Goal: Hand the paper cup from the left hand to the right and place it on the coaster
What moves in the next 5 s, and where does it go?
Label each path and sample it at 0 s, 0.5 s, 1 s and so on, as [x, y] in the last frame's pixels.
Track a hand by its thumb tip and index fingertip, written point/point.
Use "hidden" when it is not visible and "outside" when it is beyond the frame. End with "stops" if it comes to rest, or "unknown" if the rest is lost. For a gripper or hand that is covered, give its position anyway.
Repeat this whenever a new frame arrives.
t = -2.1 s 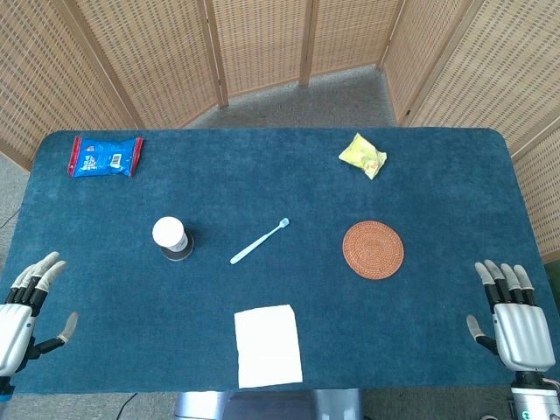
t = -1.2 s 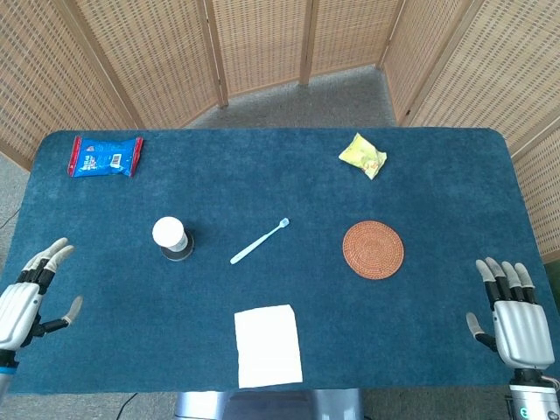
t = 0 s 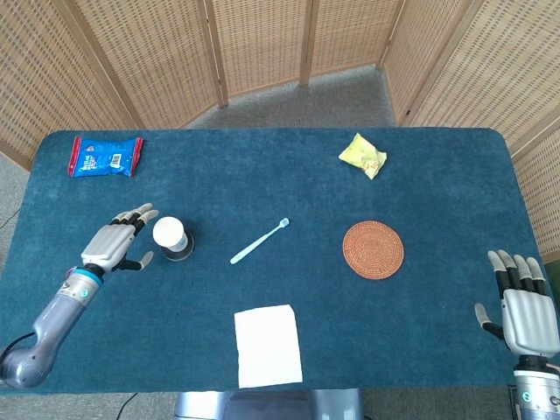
white paper cup: [171, 234] [171, 234] [172, 232] [180, 230] [214, 228] [259, 232] [289, 240] [295, 244] [300, 244] stops
left robot hand: [151, 253]/[157, 213] [167, 251]/[174, 212] [173, 245]/[180, 209] [181, 241]/[189, 212] [212, 240]/[225, 210] [255, 244]/[272, 216] [284, 250]/[303, 225] [290, 255]/[310, 230] [300, 260]/[324, 226] [278, 241]/[300, 202] [184, 237]/[195, 187]
right robot hand: [478, 305]/[491, 253] [481, 304]/[495, 252] [481, 305]/[495, 252] [479, 306]/[492, 254] [470, 311]/[480, 259] [466, 320]/[474, 266] [470, 326]/[478, 272] [473, 328]/[482, 274] [480, 329]/[491, 276] [471, 317]/[479, 263] [422, 297]/[419, 245]

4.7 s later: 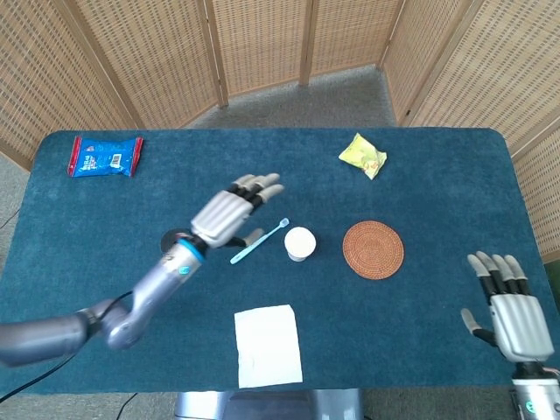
white paper cup: [300, 244] [300, 244] [300, 244] [300, 244] [298, 244] [298, 243] [299, 244] [301, 246] [318, 242] [349, 235] [368, 241]
left robot hand: [262, 231]/[283, 187] [132, 241]/[136, 187] [62, 263]/[53, 210] [58, 269]/[47, 216] [51, 269]/[40, 218] [48, 269]/[36, 218] [49, 269]/[36, 218] [47, 269]/[33, 218] [49, 268]/[36, 218] [56, 268]/[45, 218] [62, 269]/[51, 219]
right robot hand: [464, 311]/[470, 256] [395, 288]/[385, 237] [339, 281]/[319, 234] [317, 263]/[297, 220] [313, 262]/[292, 222] [311, 261]/[289, 223] [308, 261]/[287, 226] [307, 260]/[288, 231] [321, 254]/[307, 228] [351, 248]/[340, 220] [369, 253]/[359, 227]

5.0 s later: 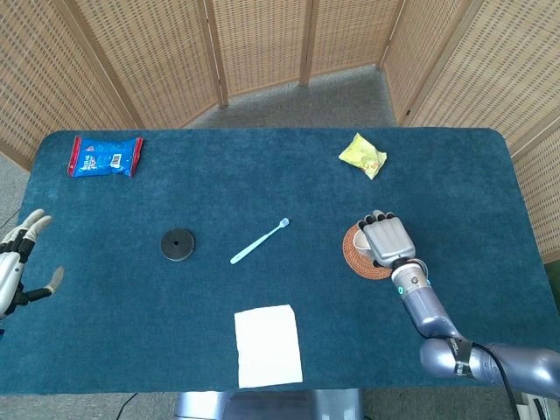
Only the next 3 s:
left robot hand: [62, 269]/[51, 219] [62, 270]/[52, 220] [63, 270]/[53, 220] [60, 270]/[50, 219] [54, 272]/[41, 221] [48, 286]/[34, 235] [57, 315]/[45, 263]
right robot hand: [369, 253]/[359, 227] [374, 255]/[364, 228] [378, 260]/[365, 224] [383, 264]/[368, 226] [371, 255]/[361, 212] [405, 228]/[408, 178] [447, 263]/[450, 214]

